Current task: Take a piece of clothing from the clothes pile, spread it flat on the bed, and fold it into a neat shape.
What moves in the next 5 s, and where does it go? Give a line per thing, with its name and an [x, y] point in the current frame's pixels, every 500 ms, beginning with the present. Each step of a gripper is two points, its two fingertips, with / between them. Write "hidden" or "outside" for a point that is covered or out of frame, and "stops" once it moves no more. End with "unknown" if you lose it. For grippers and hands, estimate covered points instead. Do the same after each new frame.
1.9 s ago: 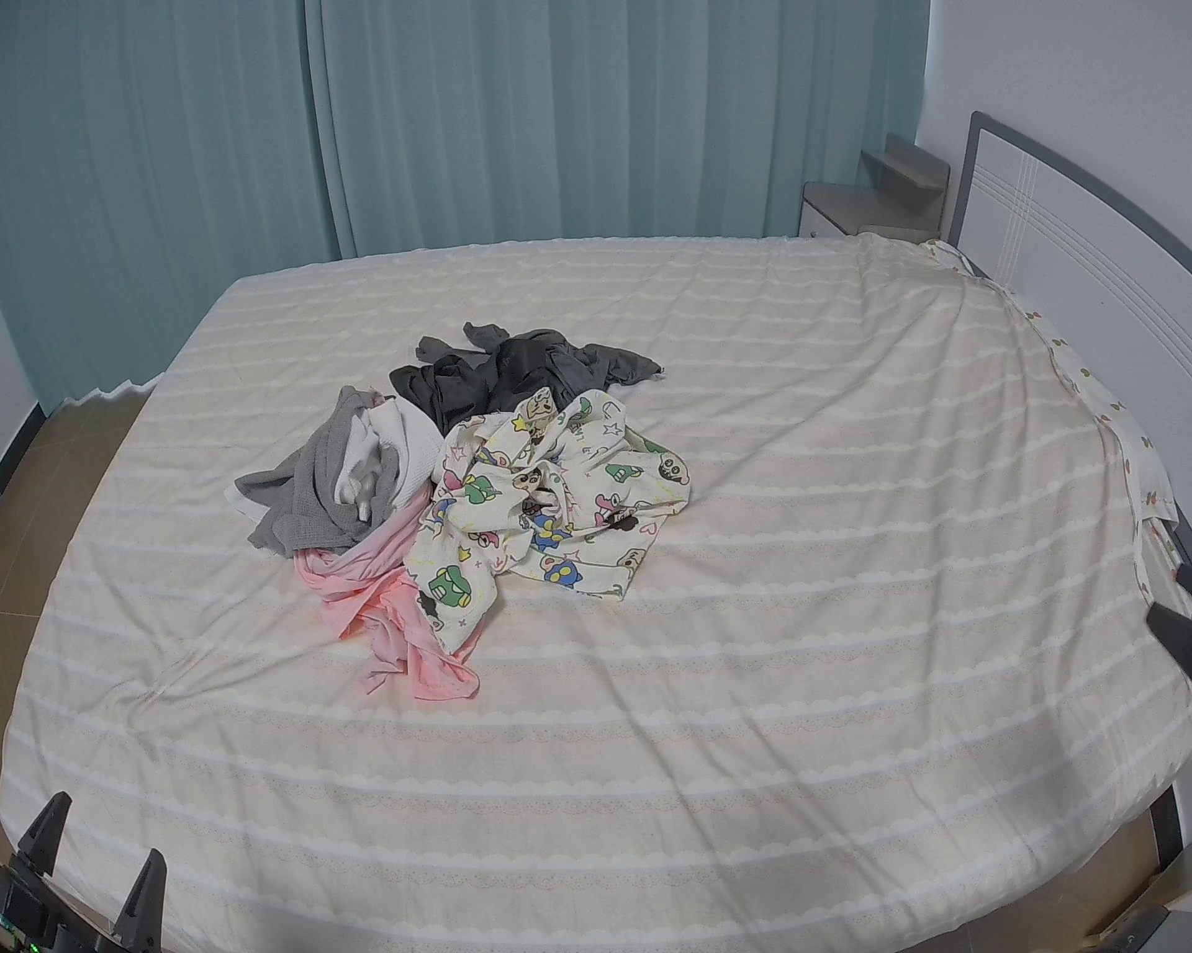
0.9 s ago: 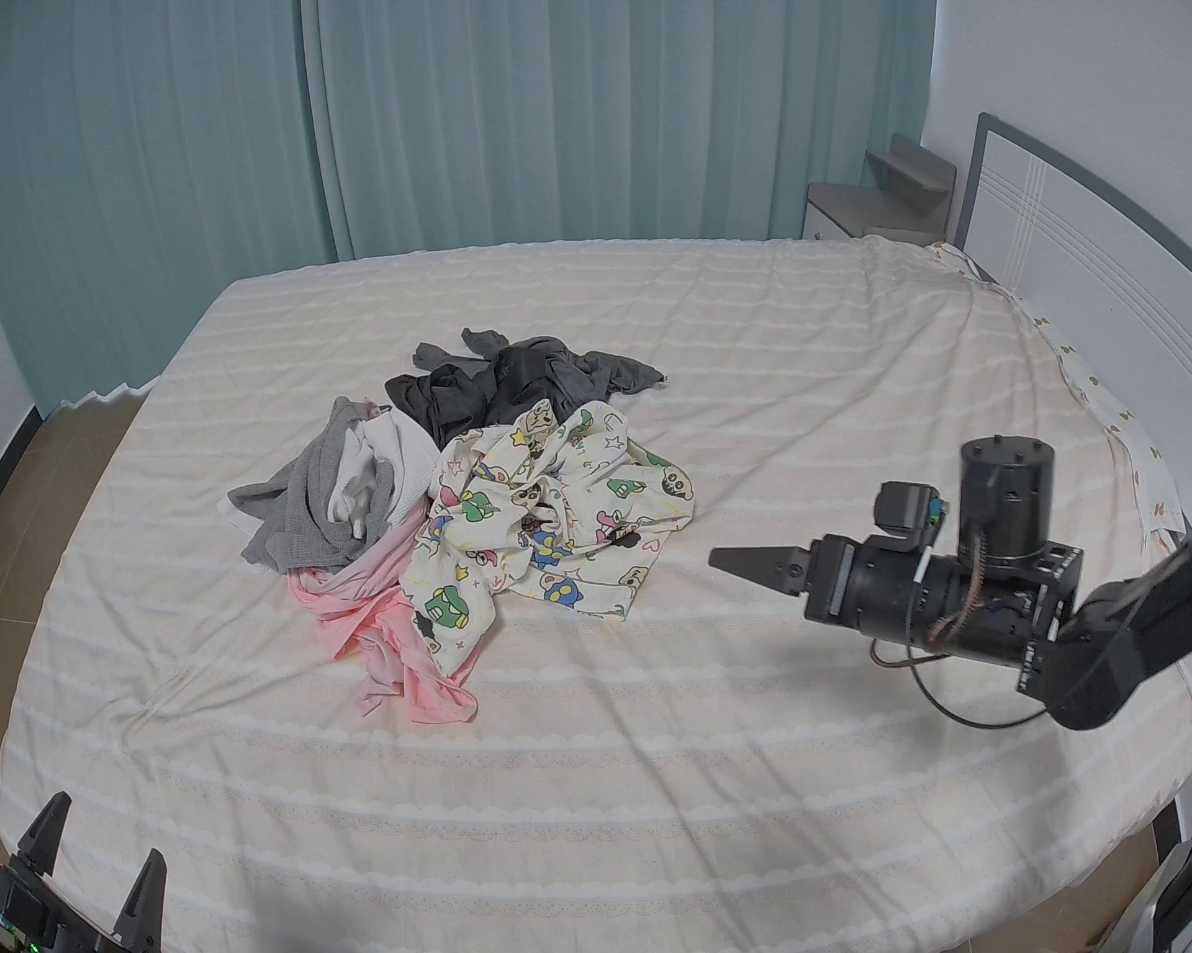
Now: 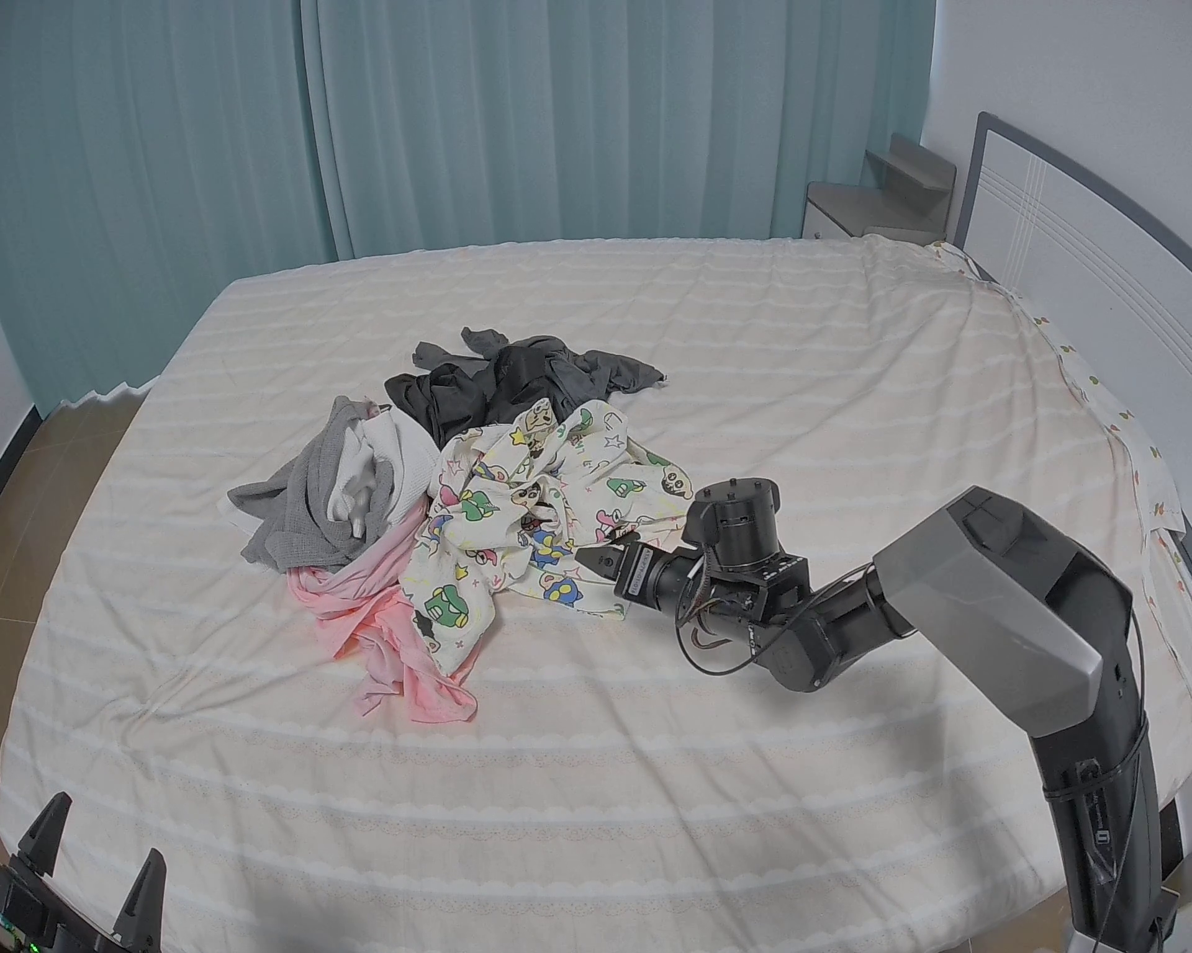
cartoon-print pajama shirt: [540, 521] [540, 521] [540, 521] [540, 521] [542, 524] [552, 540] [583, 579] [611, 632] [621, 666] stops
robot's right gripper: [579, 544]/[648, 570] [576, 553]/[645, 578] [566, 553]/[634, 578] [599, 591]/[608, 594] [603, 585]/[608, 586] [636, 637]/[641, 638] [689, 723]/[693, 723] [762, 859]/[766, 857] [726, 903]/[793, 877] [722, 805]/[792, 796] [697, 776]/[769, 773]

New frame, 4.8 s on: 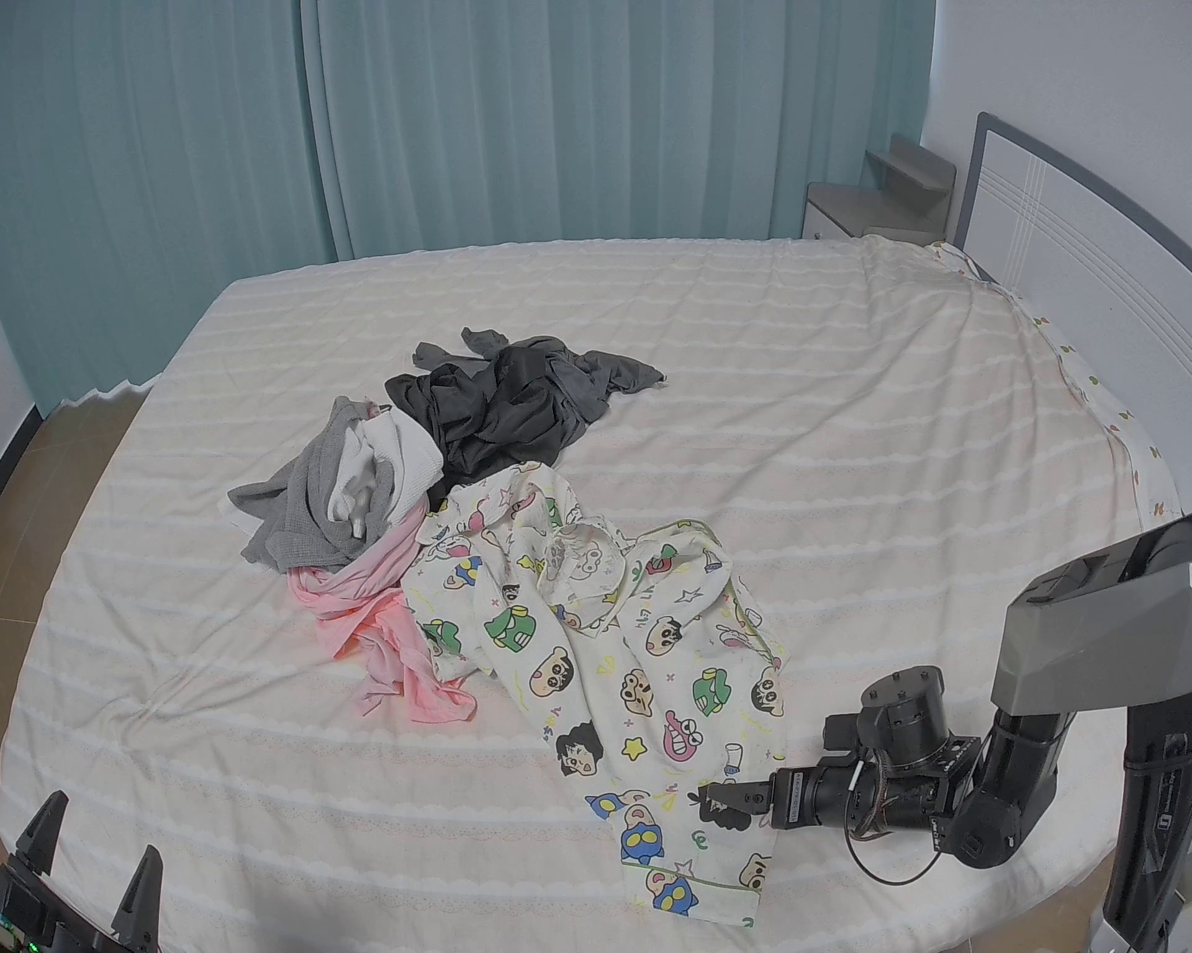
cartoon-print pajama shirt: [620, 668] [620, 666] [620, 665] [630, 651] [641, 637] [661, 577] [629, 558] [538, 521] [544, 488] [550, 455] [572, 438]
robot's left gripper: [62, 801]/[148, 854] [62, 801]/[148, 854] [62, 800]/[148, 854] [62, 800]/[149, 855] [0, 745]/[63, 799] [98, 731]/[183, 864] [269, 812]/[334, 948] [355, 795]/[413, 918] [411, 746]/[482, 849] [451, 724]/[527, 817] [466, 683]/[547, 766]
robot's right gripper: [710, 781]/[780, 777] [655, 765]/[732, 760] [703, 748]/[706, 748] [741, 679]/[744, 681] [792, 550]/[794, 551] [736, 359]/[737, 364] [583, 161]/[586, 172] [465, 130]/[469, 140] [468, 51]/[473, 61] [497, 13]/[501, 24] outside/[534, 7]

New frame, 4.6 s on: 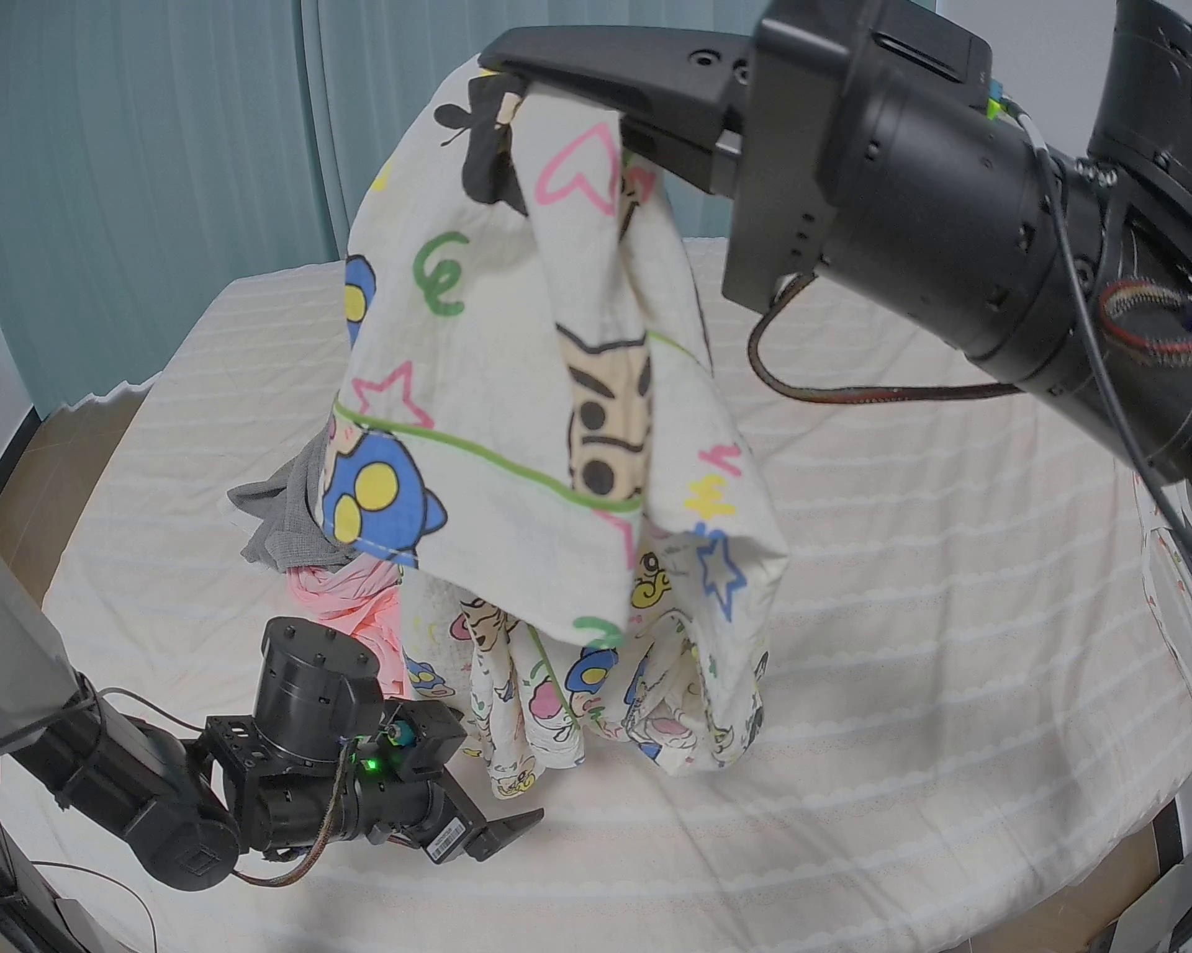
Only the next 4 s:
cartoon-print pajama shirt: [551, 449] [577, 435] [592, 429] [619, 428] [691, 475] [674, 506] [583, 506] [582, 481] [581, 457]
robot's left gripper: [457, 713]/[535, 804] [475, 681]/[556, 764] [502, 672]/[586, 752] [545, 705]/[561, 717] [523, 710]/[528, 713] [433, 682]/[438, 686] [177, 377]/[180, 377] [94, 284]/[98, 282] [85, 294]/[88, 292]
robot's right gripper: [503, 5]/[507, 16] outside/[540, 1] outside outside [761, 66]/[761, 75] [862, 161]/[863, 167] [914, 207]/[915, 213] [967, 158]/[966, 164] [979, 152]/[977, 158]

